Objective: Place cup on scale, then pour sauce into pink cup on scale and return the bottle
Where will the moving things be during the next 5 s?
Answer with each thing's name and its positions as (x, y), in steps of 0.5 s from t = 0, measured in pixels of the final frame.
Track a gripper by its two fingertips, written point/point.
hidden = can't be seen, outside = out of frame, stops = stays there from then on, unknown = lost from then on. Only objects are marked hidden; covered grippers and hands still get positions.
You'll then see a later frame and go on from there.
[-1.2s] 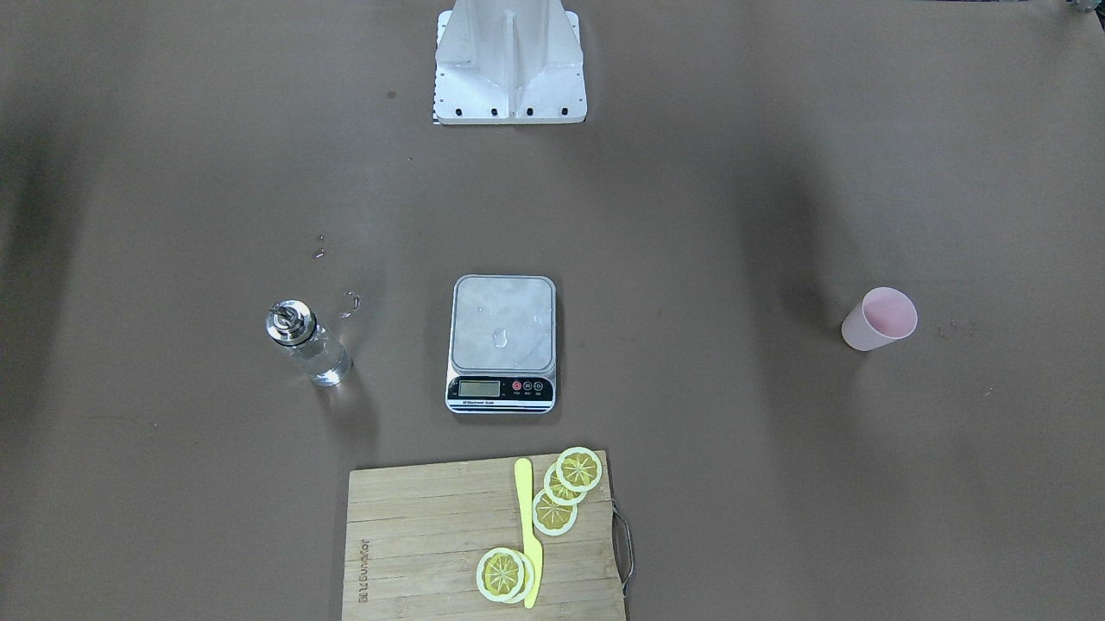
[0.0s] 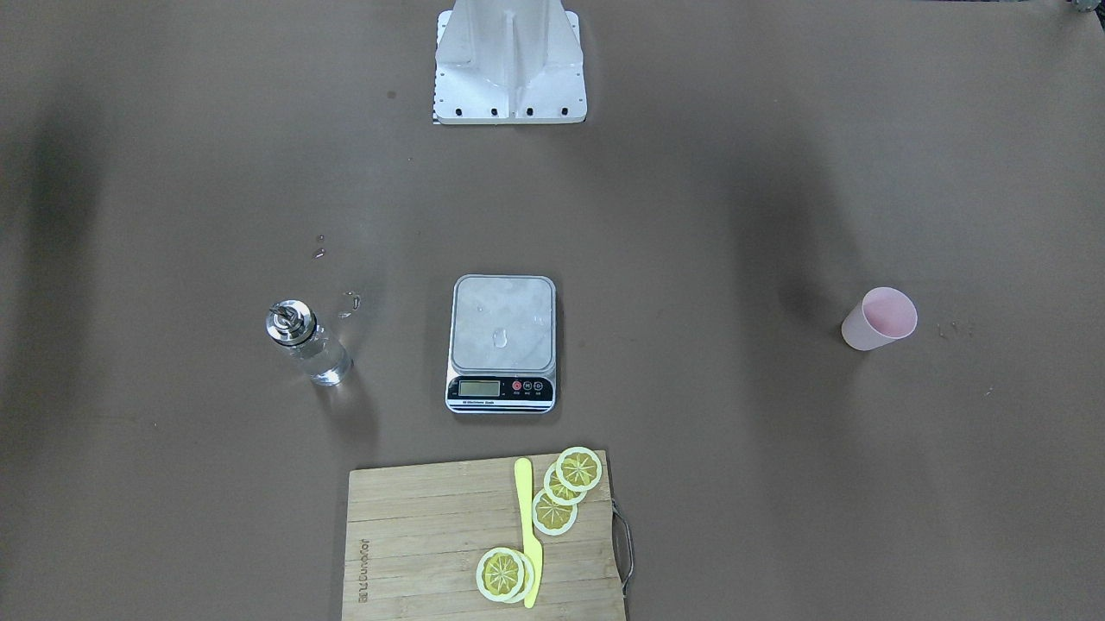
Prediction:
robot's left gripper: outside (1081, 298)/(1019, 285) (999, 322)/(935, 308) (959, 329)/(896, 314) (964, 335)/(901, 317) (972, 340)/(908, 323) (973, 346)/(910, 328) (968, 345)/(905, 327) (955, 342)/(893, 323) (944, 340)/(884, 321) (942, 340)/(884, 321)
robot's right gripper: outside outside (5, 239)/outside (79, 257)/(8, 308) (151, 269)/(89, 322) (209, 274)/(155, 326) (243, 275)/(192, 326) (260, 273)/(211, 323) (290, 274)/(243, 324) (308, 287)/(262, 337) (318, 292)/(271, 342)

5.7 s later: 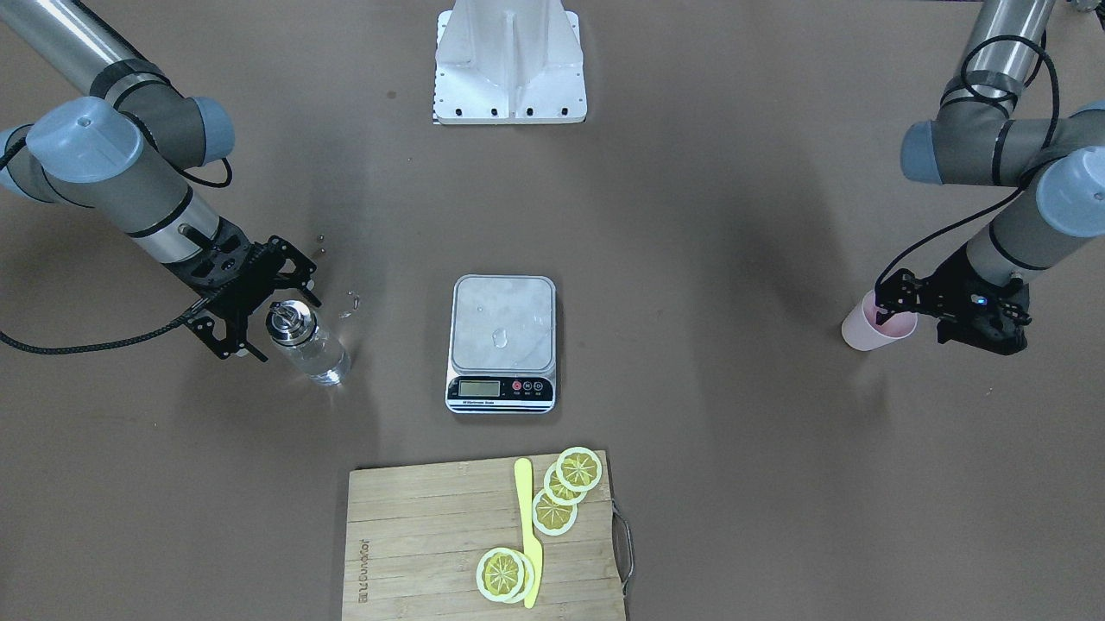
pink plastic cup: (879, 319) (879, 319) (878, 319) (877, 319) (872, 319) (861, 318) (821, 313) (746, 302) (632, 279) (573, 281) (538, 294)
clear glass bottle with metal spout: (309, 343) (309, 343) (310, 344) (312, 345) (312, 346) (312, 347) (315, 350) (321, 352) (322, 348) (327, 348) (332, 351)
robot's left gripper: (936, 339)/(880, 322) (934, 339)/(878, 321) (929, 339)/(878, 322) (920, 339)/(877, 326) (897, 335)/(891, 333) (891, 335)/(887, 334) (849, 327)/(845, 326) (770, 314)/(766, 314) (656, 290)/(652, 289) (573, 278)/(570, 278) (529, 296)/(525, 296)
robot's right gripper: (316, 307)/(267, 356) (323, 312)/(273, 362) (330, 316)/(280, 366) (330, 318)/(281, 368) (327, 329)/(291, 365) (325, 331)/(290, 366) (334, 332)/(297, 366) (342, 336)/(302, 370) (341, 336)/(297, 368) (352, 335)/(306, 366) (357, 337)/(311, 368)

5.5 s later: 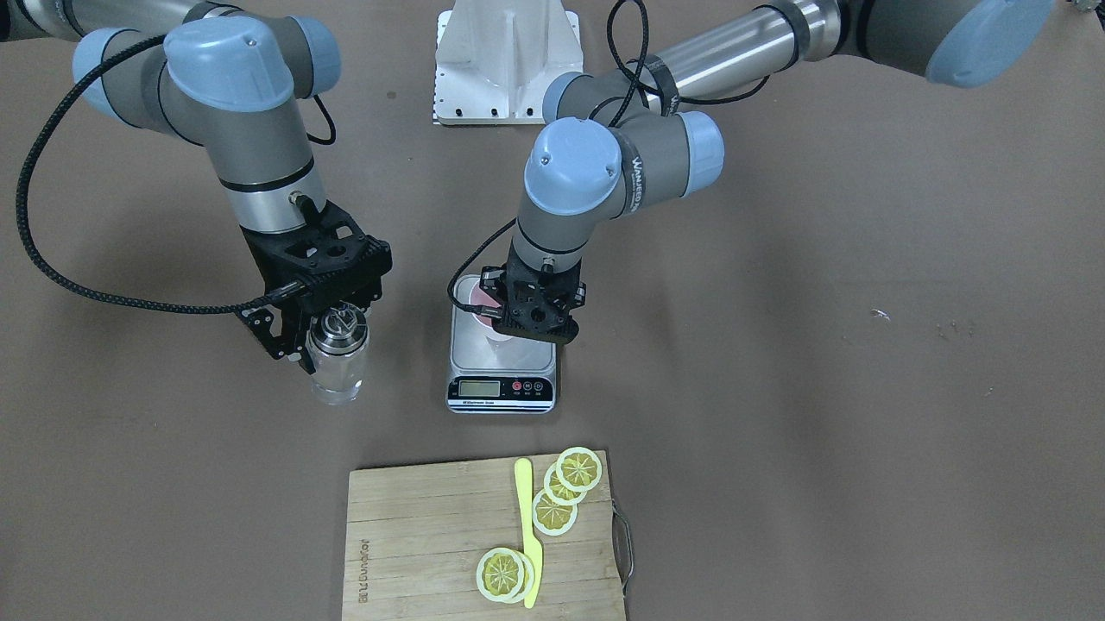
clear glass bottle with metal spout: (338, 354) (338, 355) (338, 357) (333, 358) (338, 351) (347, 340) (352, 339) (357, 338) (362, 336) stops
robot's left gripper: (525, 316)/(522, 316) (527, 318)/(522, 317) (545, 316)/(488, 303) (584, 306)/(518, 288) (666, 316)/(599, 295) (755, 333)/(689, 313) (840, 334)/(775, 315) (932, 334)/(864, 315) (985, 324)/(917, 307) (1032, 310)/(966, 295) outside/(1065, 279)
robot's right gripper: (360, 338)/(313, 368) (362, 338)/(315, 368) (360, 341)/(312, 370) (353, 346)/(305, 371) (359, 341)/(312, 364) (367, 328)/(322, 348) (357, 327)/(313, 343) (370, 318)/(332, 330) (379, 325)/(345, 335) stops

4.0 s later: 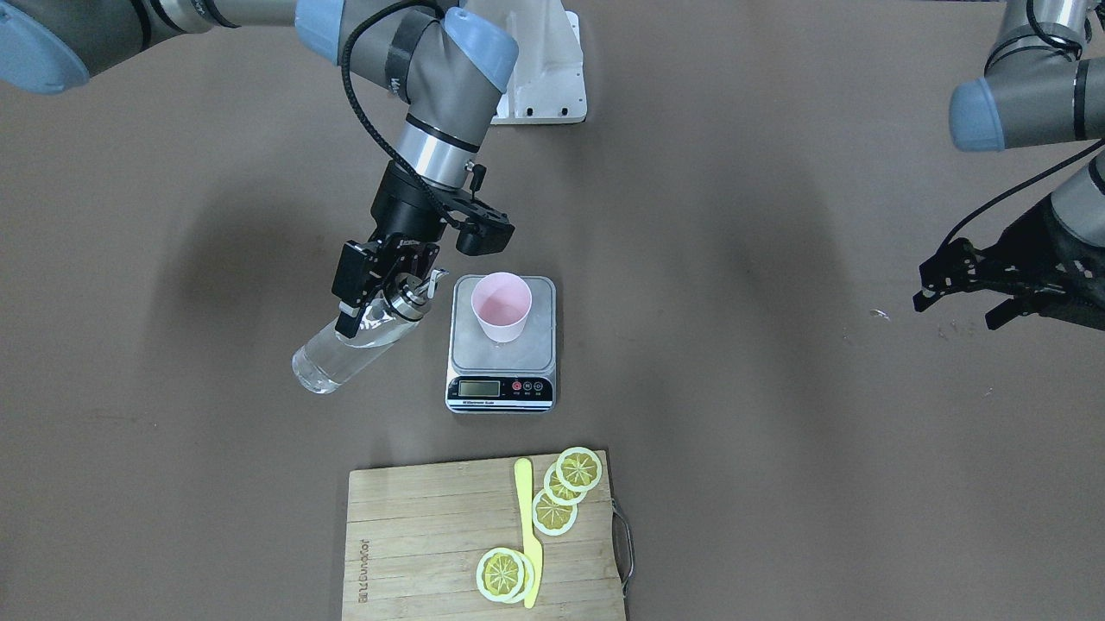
robot's left gripper: (985, 324)/(918, 306) (1034, 309)/(968, 294) outside/(1068, 278) outside outside stops
robot's right gripper: (379, 325)/(346, 335) (380, 328)/(350, 337) (380, 332)/(353, 340) (380, 337)/(355, 344) (378, 335)/(356, 339) (389, 326)/(374, 328) (389, 327)/(376, 328) (381, 330)/(370, 329) (373, 336)/(365, 334) (371, 338)/(364, 336) (379, 330)/(374, 327)

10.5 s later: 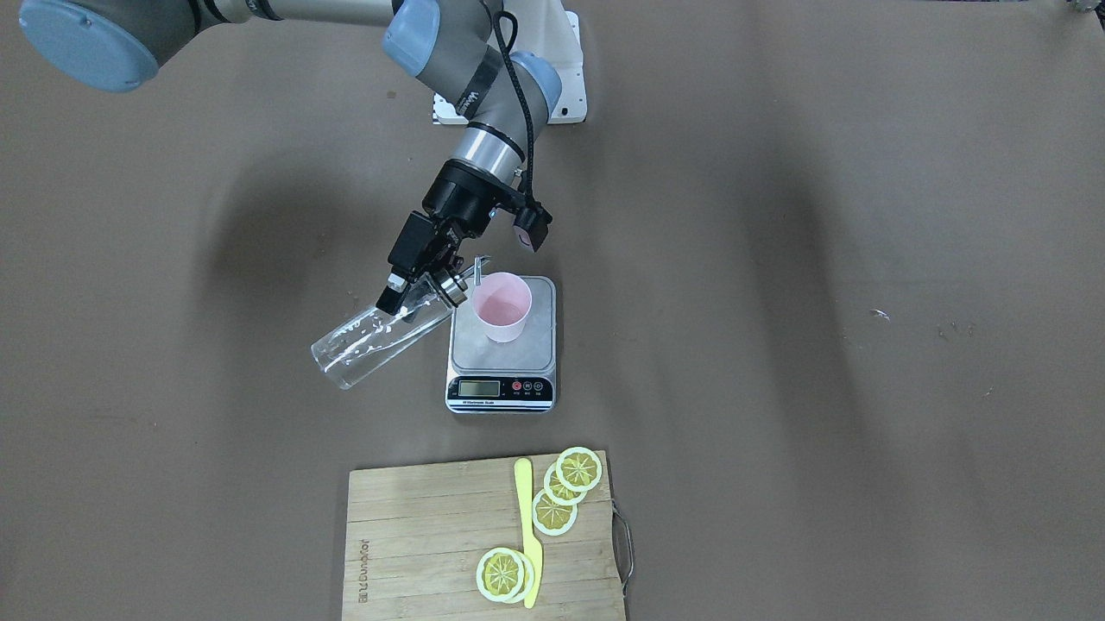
clear glass bottle with metal spout: (389, 331) (346, 368) (301, 403) (220, 427) (145, 447) (110, 438) (93, 423) (75, 407) (57, 392) (73, 394) (88, 397)
robot's right gripper: (400, 326)/(383, 315) (396, 340)/(358, 342) (326, 397)/(268, 411) (231, 418)/(163, 434) (178, 435)/(114, 450) (142, 427)/(81, 442) (125, 409)/(67, 425) (102, 394)/(43, 408) (85, 384)/(25, 396) (101, 385)/(43, 397) (116, 388)/(58, 401)

